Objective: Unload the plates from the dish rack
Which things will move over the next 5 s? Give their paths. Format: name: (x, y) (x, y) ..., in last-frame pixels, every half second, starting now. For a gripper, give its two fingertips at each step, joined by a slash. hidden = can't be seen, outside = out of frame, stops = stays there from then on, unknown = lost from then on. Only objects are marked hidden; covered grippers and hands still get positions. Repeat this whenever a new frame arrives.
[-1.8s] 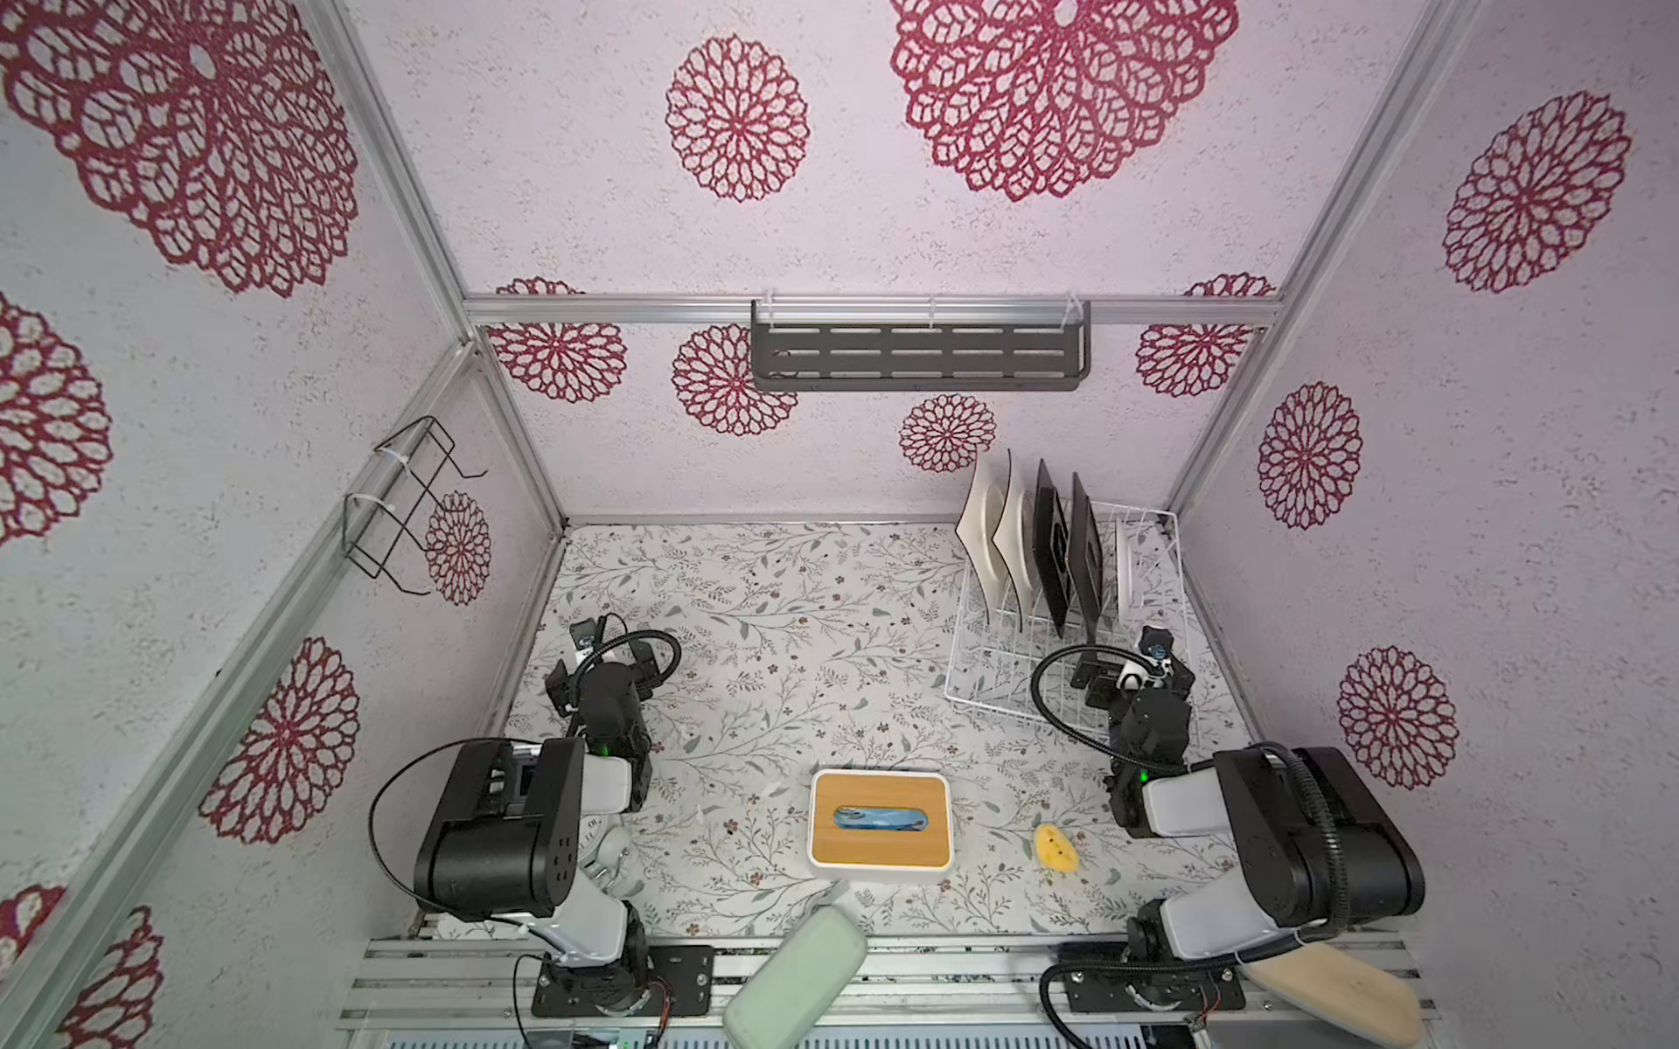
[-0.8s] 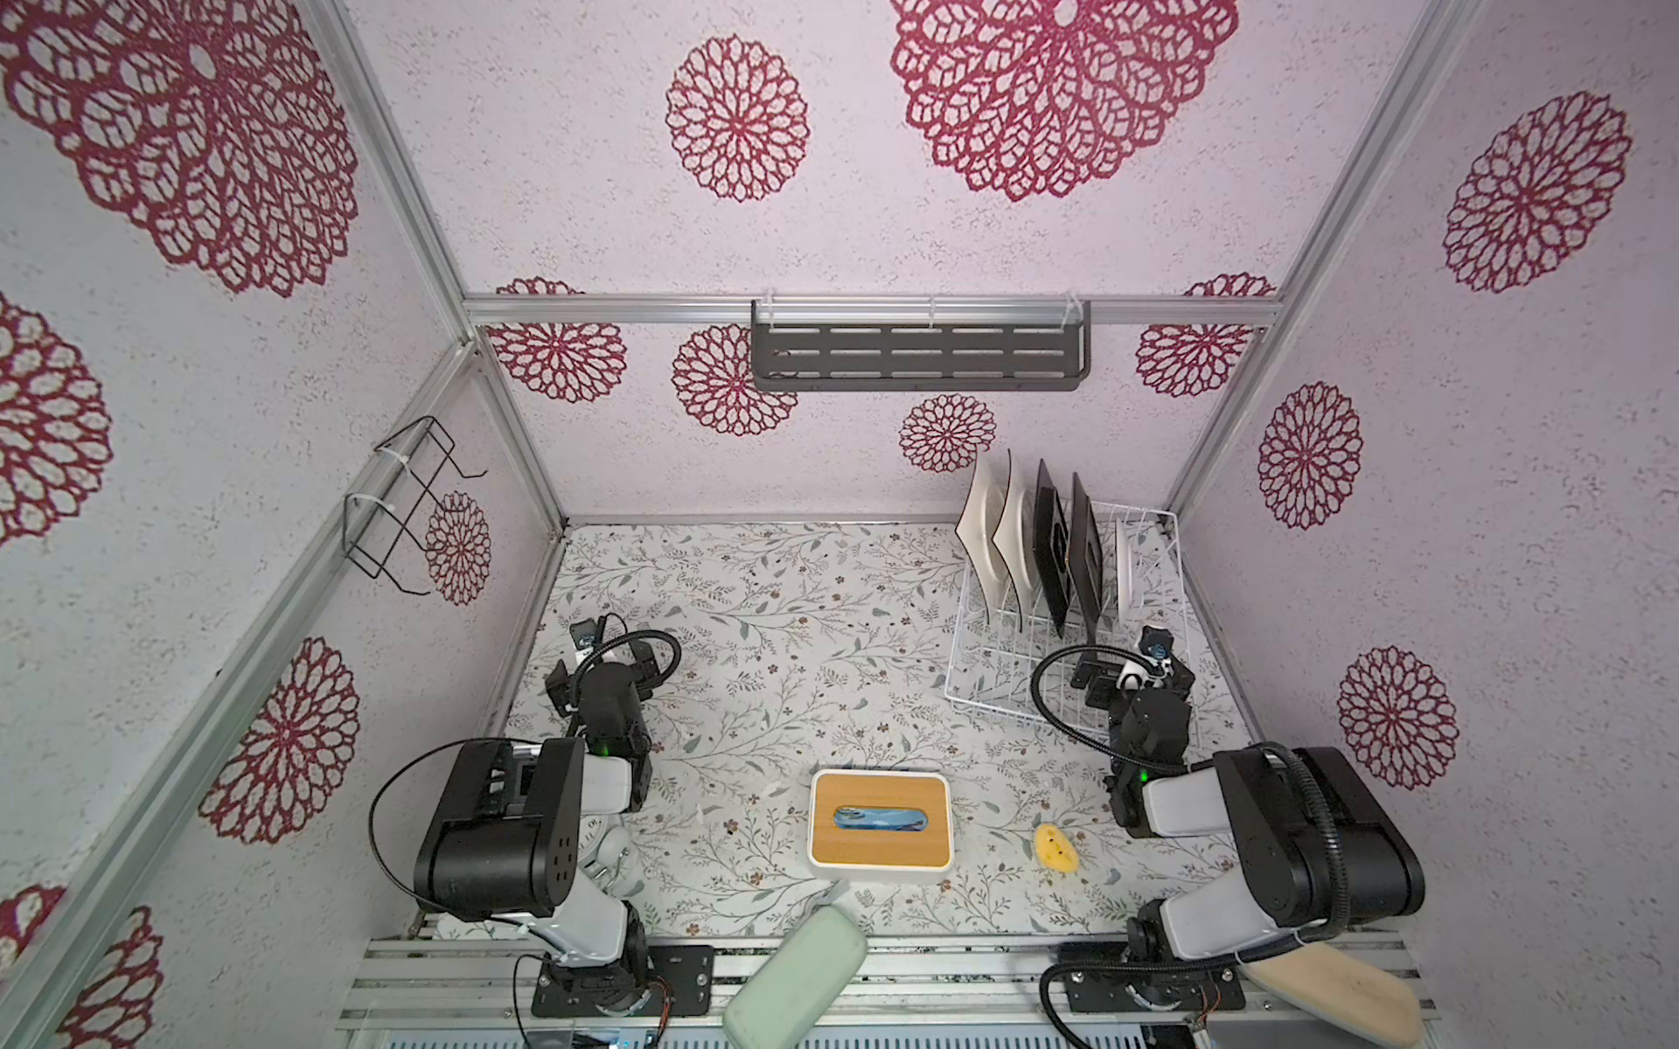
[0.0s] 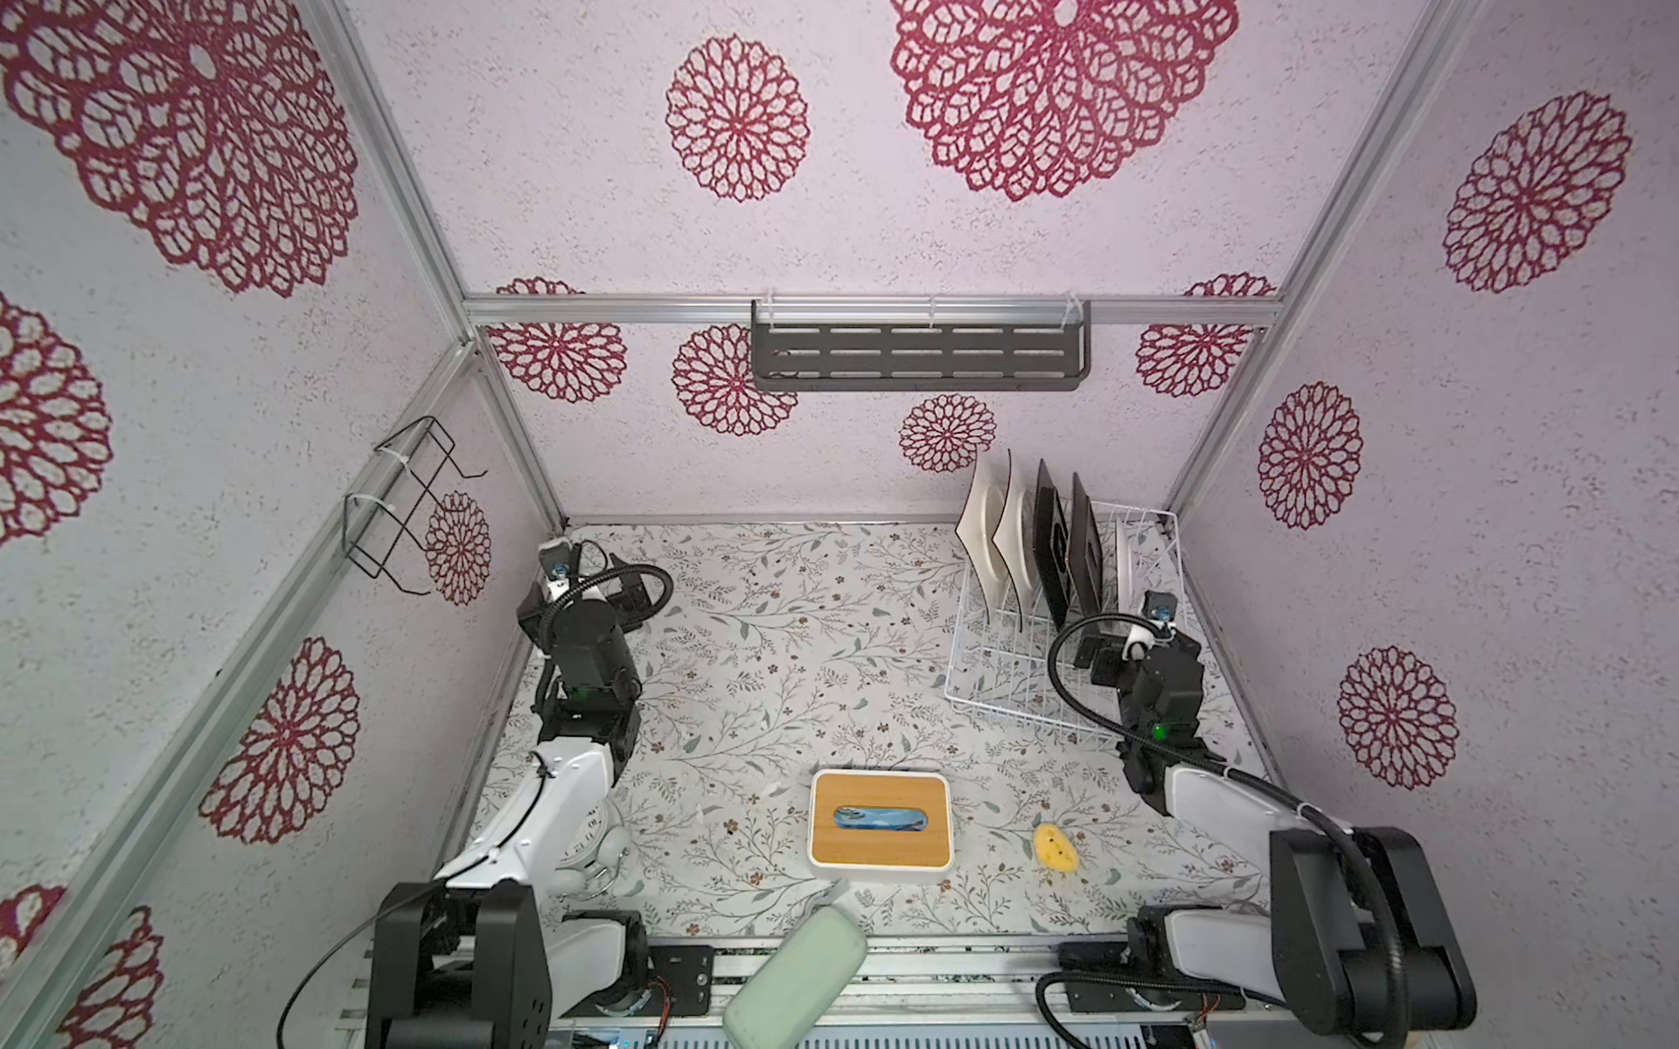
robot's left gripper: (539, 588)/(612, 561) (587, 606)/(657, 581) (620, 636)/(684, 608) (631, 629)/(696, 603) (643, 633)/(706, 607) (655, 633)/(717, 607) (662, 630)/(724, 603) (677, 628)/(738, 603) stops
robot's right gripper: (1090, 619)/(1162, 628) (1092, 591)/(1171, 601) (1029, 606)/(1105, 611) (978, 579)/(1051, 581) (960, 551)/(1020, 558) (951, 518)/(1002, 518) (963, 470)/(1012, 472) (989, 483)/(1036, 489) (986, 497)/(1033, 508) (987, 509)/(1034, 522) (989, 512)/(1034, 526)

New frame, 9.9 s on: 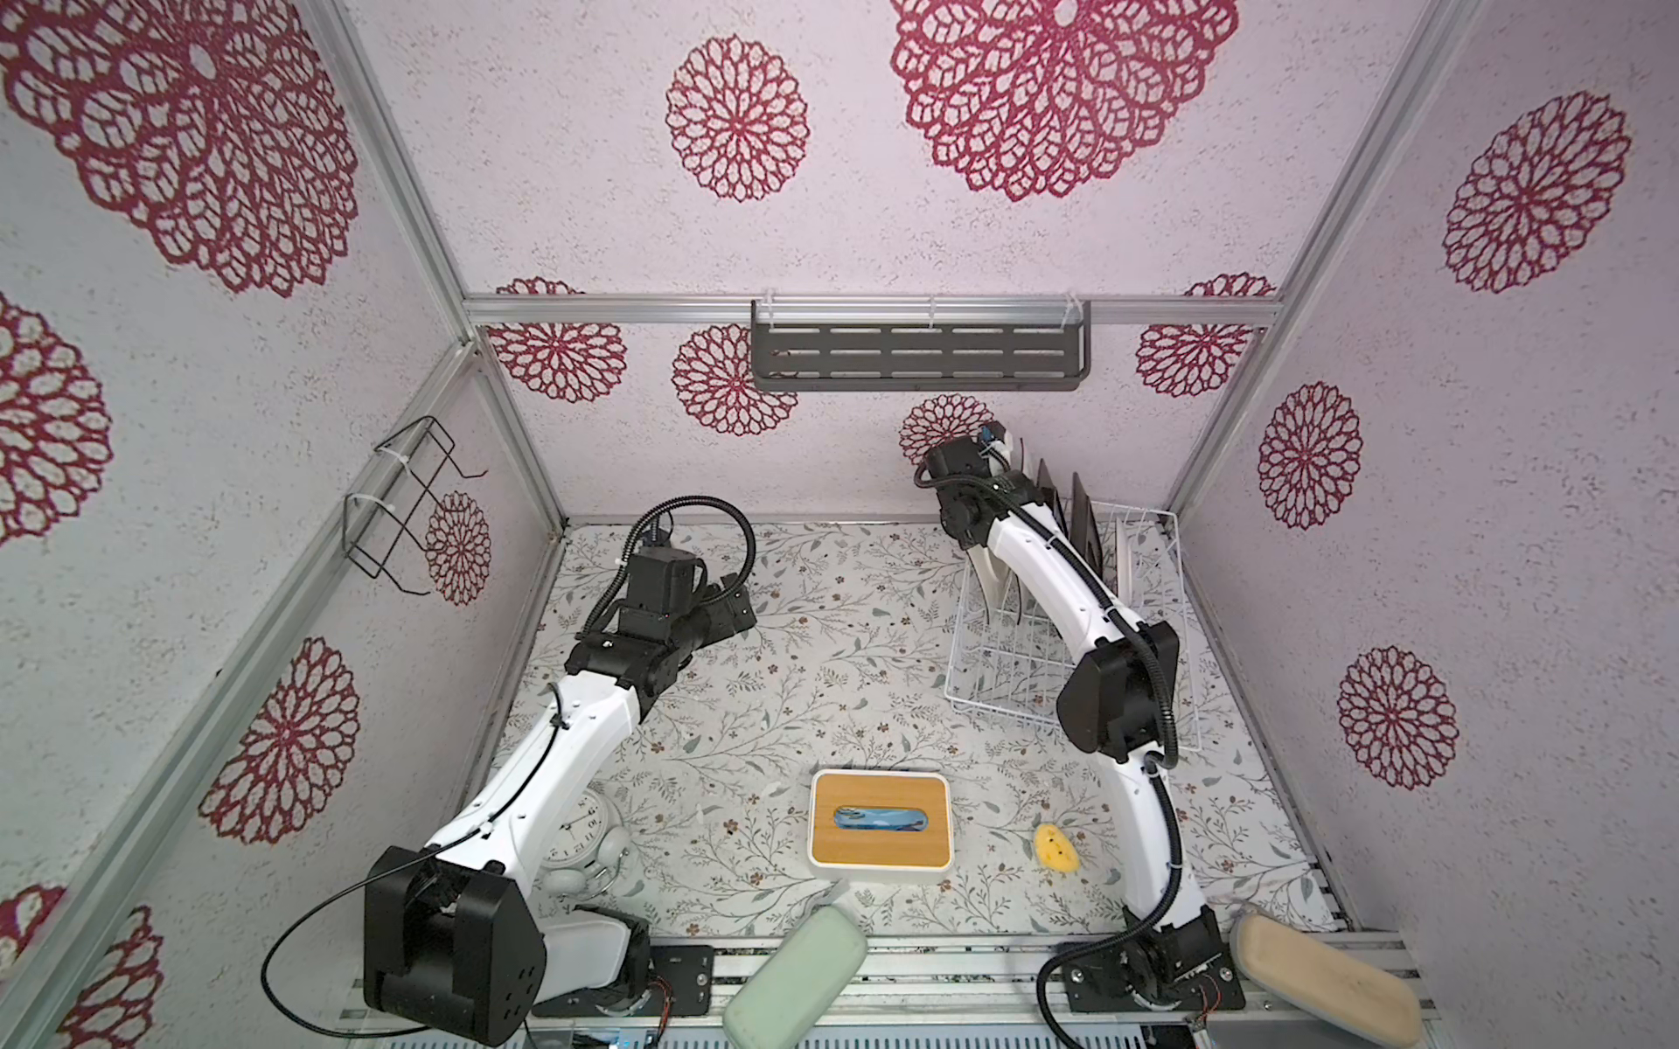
white square plate with dark rim: (986, 517) (988, 510) (989, 504) (990, 485) (993, 469) (998, 463) (1002, 471) (1005, 495) (992, 525) (941, 560) (878, 564)
robot's right gripper: (1020, 501)/(1025, 501) (1011, 500)/(1017, 498) (1012, 488)/(1018, 487) (992, 474)/(997, 473) (989, 465)/(995, 464) (995, 447)/(1002, 446) (1001, 458)/(1007, 456) (1009, 471)/(1017, 470) (1025, 517)/(1033, 516) (988, 558)/(995, 559) (930, 574)/(935, 577)

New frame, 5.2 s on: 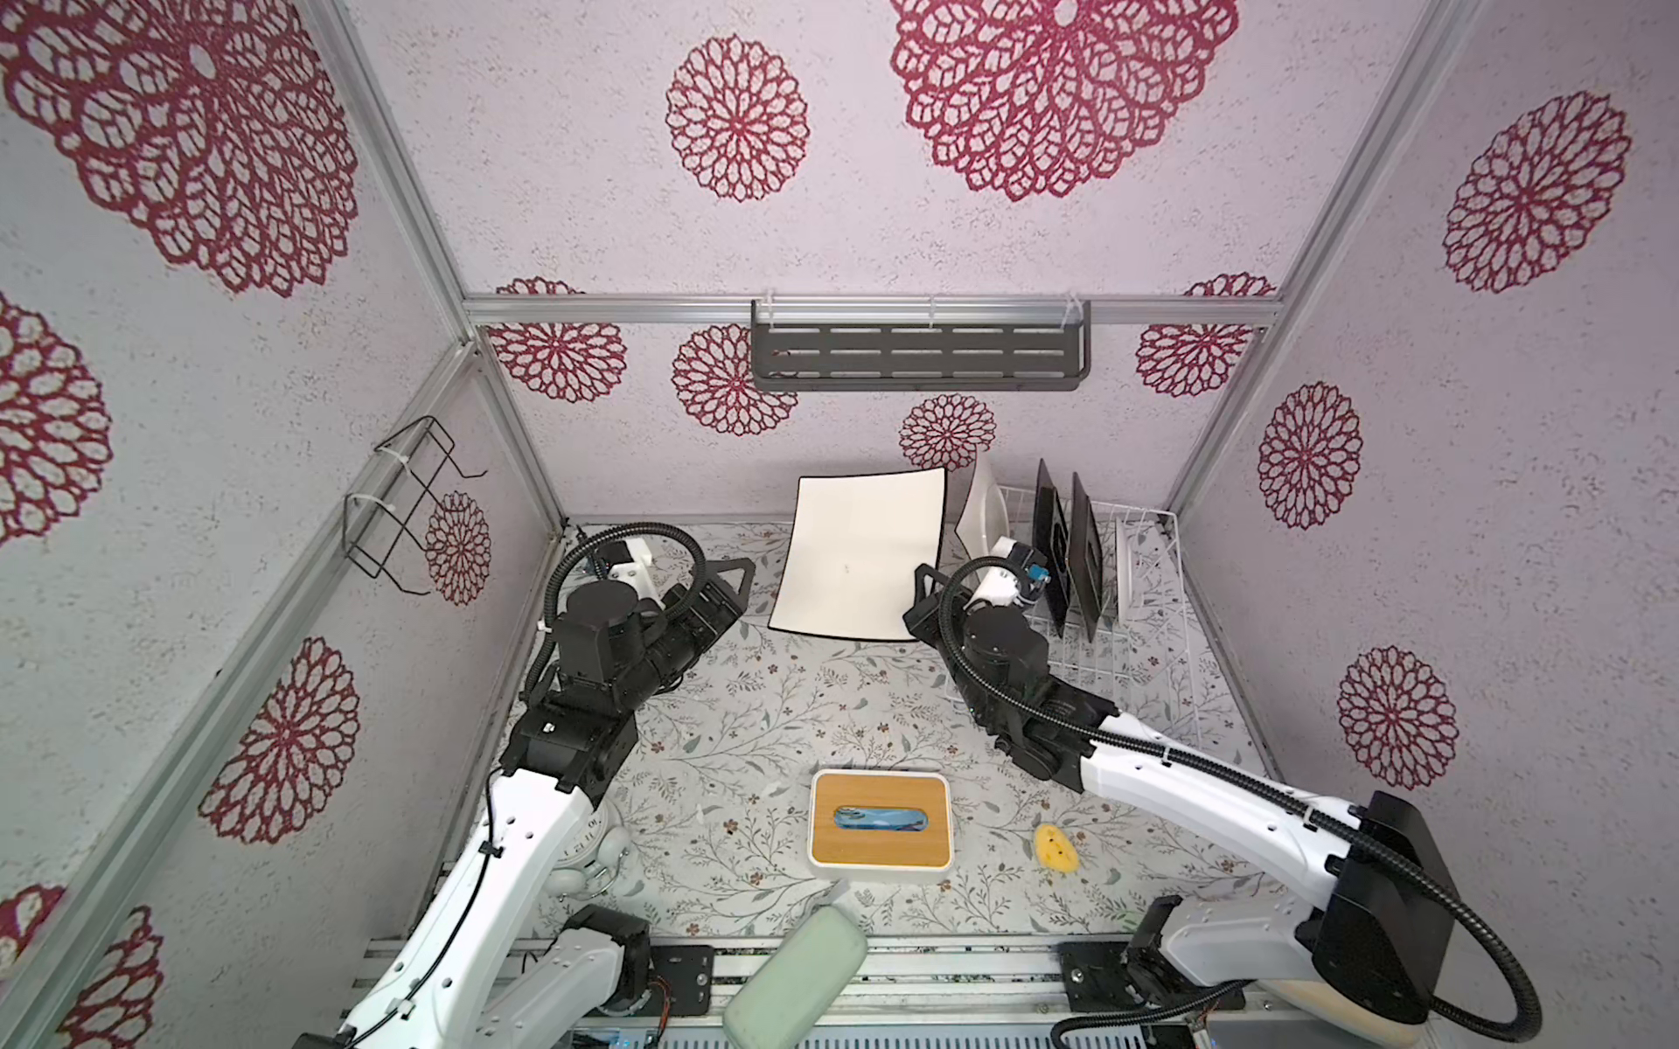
white square plate with dark rim: (858, 556) (859, 547) (860, 539) (855, 525) (851, 506) (846, 499) (838, 501) (835, 508) (832, 517) (775, 519) (721, 526)
robot's left gripper: (715, 605)/(751, 564) (745, 605)/(764, 560) (759, 602)/(766, 558) (773, 598)/(779, 558) (794, 584)/(798, 550) (804, 562)/(805, 539) (808, 554)/(808, 544) (806, 551)/(806, 545) (805, 562)/(805, 555) (750, 560)/(750, 553) (699, 565)/(700, 558)
robot's right gripper: (921, 567)/(925, 570) (922, 571)/(925, 575) (915, 559)/(918, 563) (903, 557)/(906, 562) (901, 534)/(903, 539) (890, 542)/(893, 546) (887, 543)/(889, 547) (882, 538)/(886, 549) (887, 536)/(893, 571) (887, 530)/(893, 571) (857, 569)/(878, 606)

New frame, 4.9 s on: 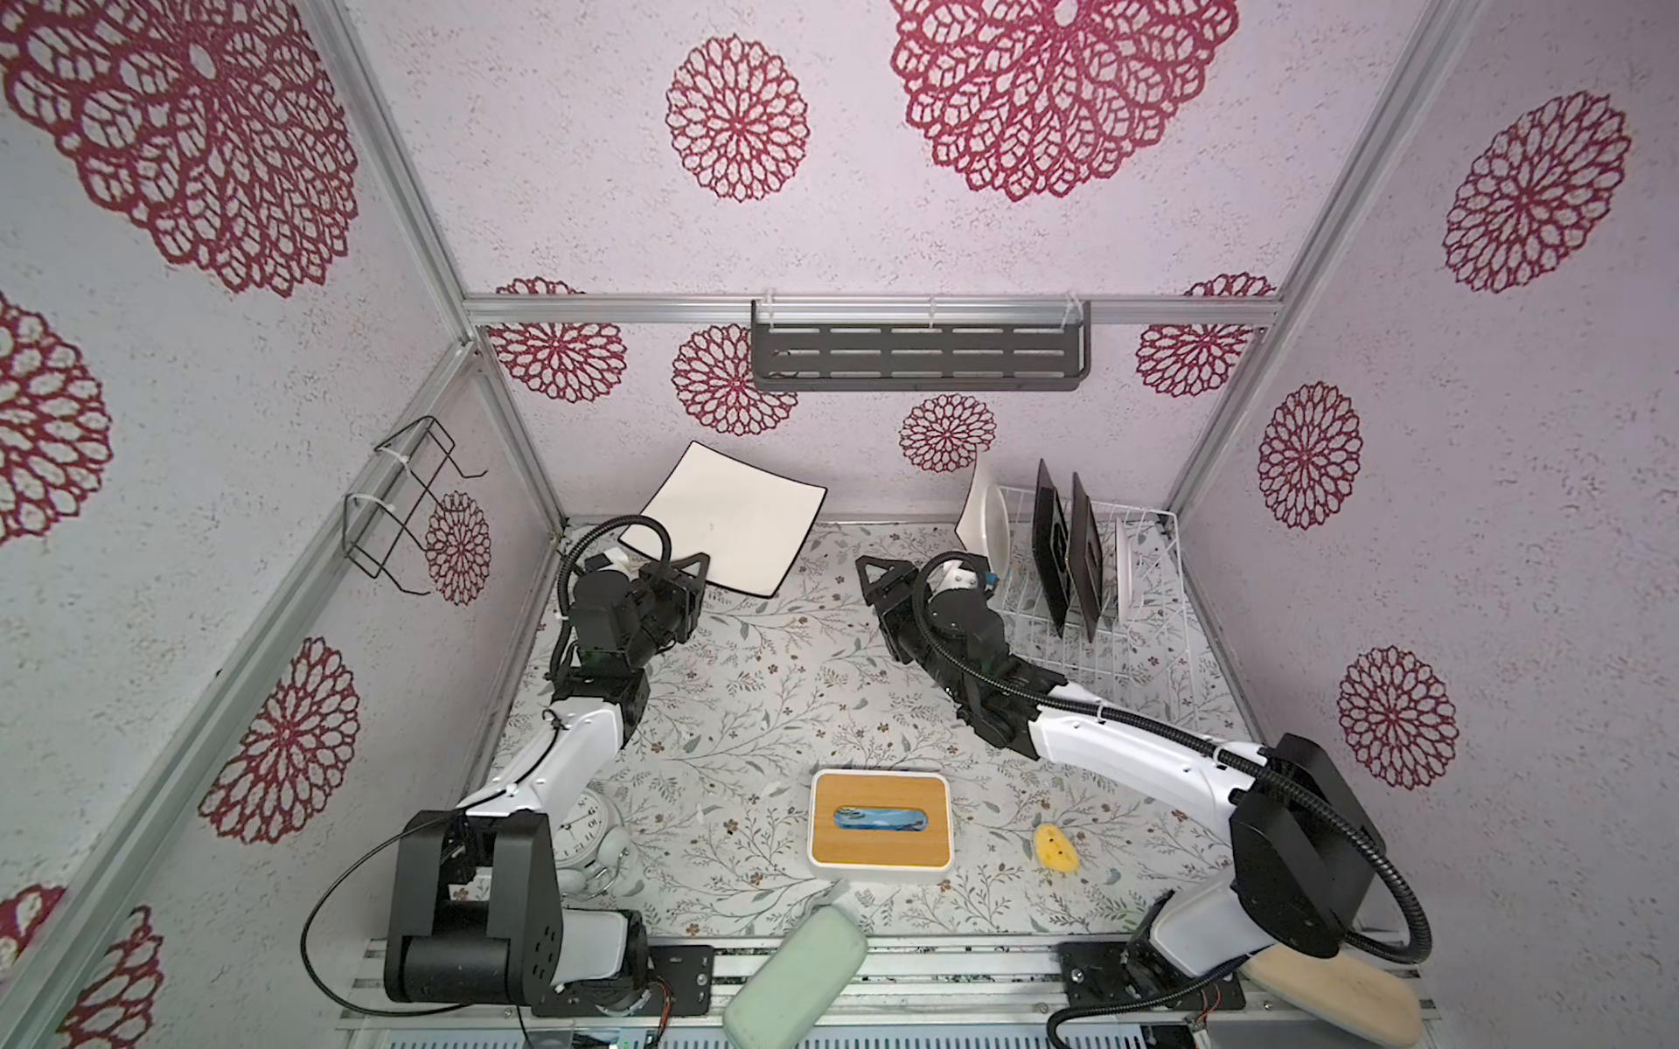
white square plate with dark rim: (727, 519) (695, 553) (667, 584) (645, 606) (640, 609) (638, 612) (638, 613) (638, 614) stops
robot's left gripper: (706, 563)/(706, 556) (678, 595)/(678, 587) (645, 623)/(645, 615) (634, 642)/(633, 634) (623, 642)/(622, 634) (622, 645)/(621, 637) (624, 648)/(623, 640) (623, 649)/(622, 641) (622, 649)/(620, 626) (623, 661)/(619, 621) (620, 671)/(618, 621)
robot's right gripper: (860, 561)/(877, 600) (837, 592)/(865, 620) (794, 608)/(837, 626) (762, 624)/(807, 638) stops

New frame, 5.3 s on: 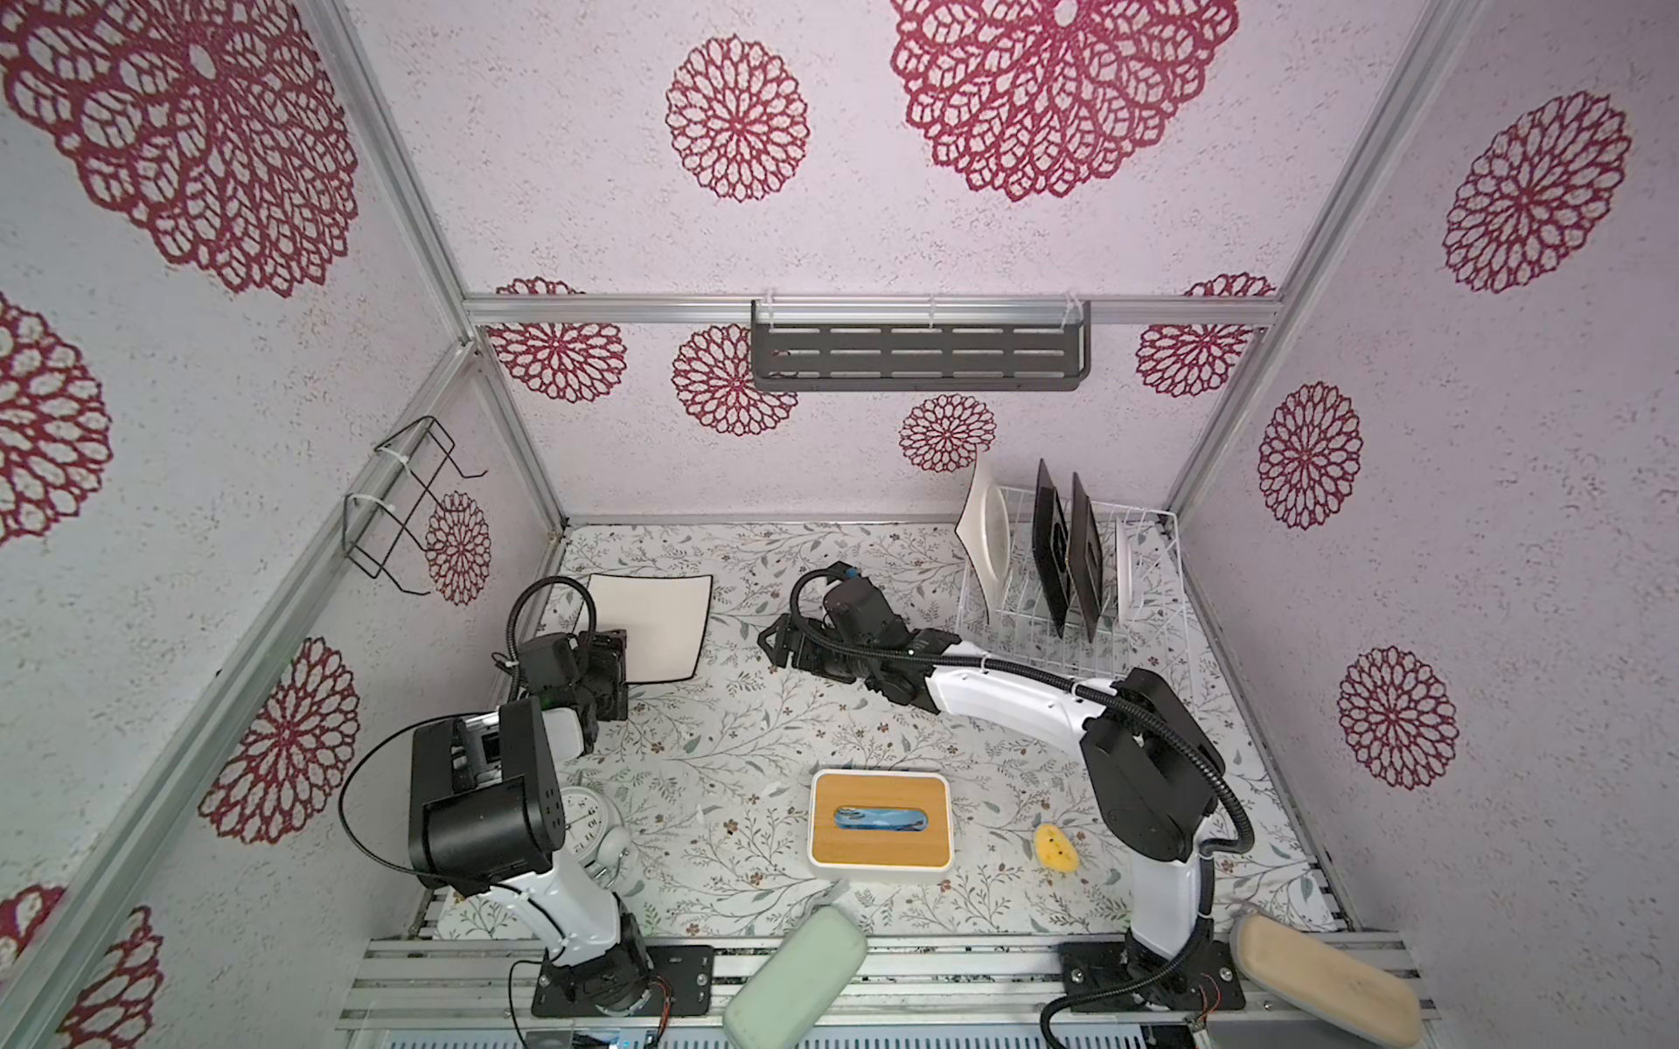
robot's left gripper: (625, 683)/(623, 631) (623, 689)/(625, 631) (618, 700)/(624, 640) (653, 670)/(674, 613) (697, 666)/(726, 614) (718, 658)/(749, 611) (733, 651)/(763, 608) (758, 652)/(788, 613) stops
robot's right gripper: (761, 639)/(807, 652) (767, 646)/(813, 659) (784, 644)/(831, 656) (845, 634)/(905, 636) (903, 608)/(971, 605) (926, 586)/(988, 586) (932, 585)/(987, 583) (949, 560)/(997, 560) (956, 558)/(997, 557) (968, 547)/(1004, 547) (972, 546)/(1002, 545)

